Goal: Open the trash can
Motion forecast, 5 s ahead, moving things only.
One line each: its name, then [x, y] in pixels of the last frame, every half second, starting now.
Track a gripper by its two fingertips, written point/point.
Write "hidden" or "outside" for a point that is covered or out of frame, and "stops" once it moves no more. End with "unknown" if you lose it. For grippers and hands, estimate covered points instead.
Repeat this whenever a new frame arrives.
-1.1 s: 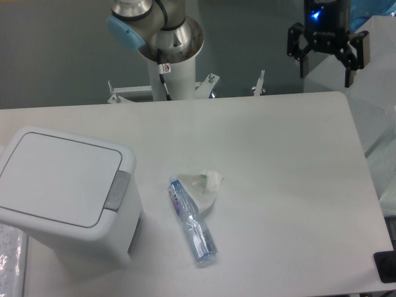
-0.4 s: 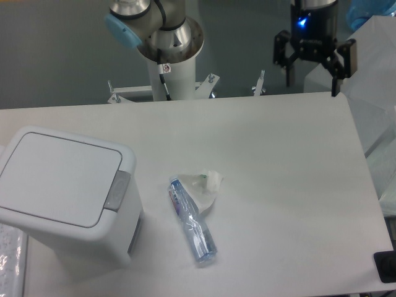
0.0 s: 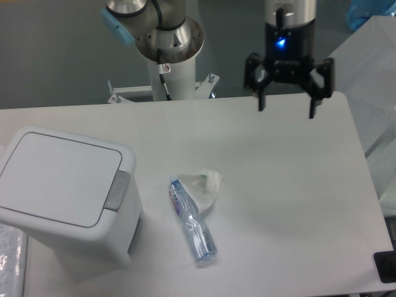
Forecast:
gripper: [301, 124]/[255, 118] [257, 151]/[206, 149] [196, 189]/[146, 186] [165, 209]/[114, 207] [158, 212]/[108, 209] [158, 212]/[108, 209] stops

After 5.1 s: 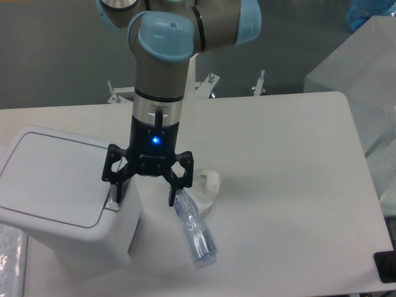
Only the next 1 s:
white trash can lid: [59, 178] [34, 160] [10, 144]

